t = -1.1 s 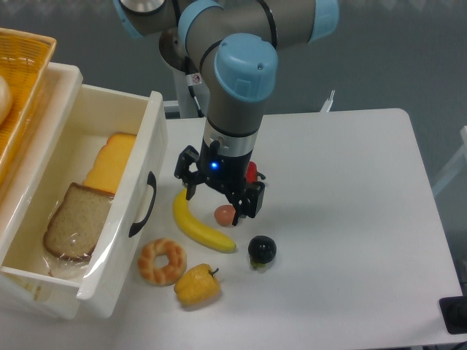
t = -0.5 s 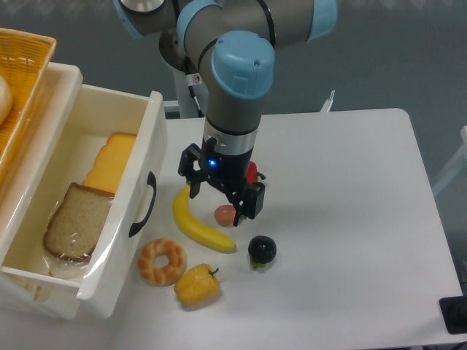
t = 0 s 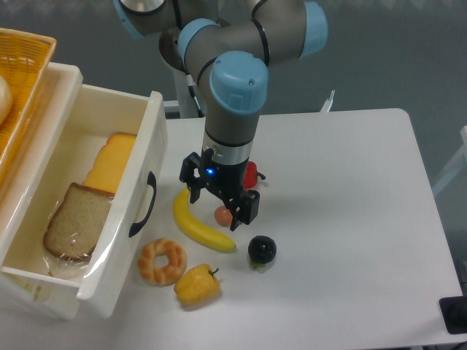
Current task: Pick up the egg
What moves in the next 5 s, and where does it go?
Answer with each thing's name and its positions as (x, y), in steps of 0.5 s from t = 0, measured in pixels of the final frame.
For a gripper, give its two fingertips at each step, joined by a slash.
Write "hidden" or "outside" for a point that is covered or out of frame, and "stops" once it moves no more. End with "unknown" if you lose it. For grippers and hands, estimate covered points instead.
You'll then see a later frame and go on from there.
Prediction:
brown egg: (227, 215) (227, 215) (227, 215) (227, 215) (227, 215) (227, 215) (227, 215) (227, 215) (228, 216) (231, 218) (236, 220)
gripper: (231, 225)/(195, 200) (230, 225)/(206, 194) (229, 215)/(216, 181) (214, 216)/(204, 182) (218, 221)/(210, 186) (230, 223)/(225, 188) (232, 225)/(226, 191) (232, 225)/(226, 196) (231, 218)/(228, 207) (233, 220)/(231, 211) (236, 224)/(232, 214)

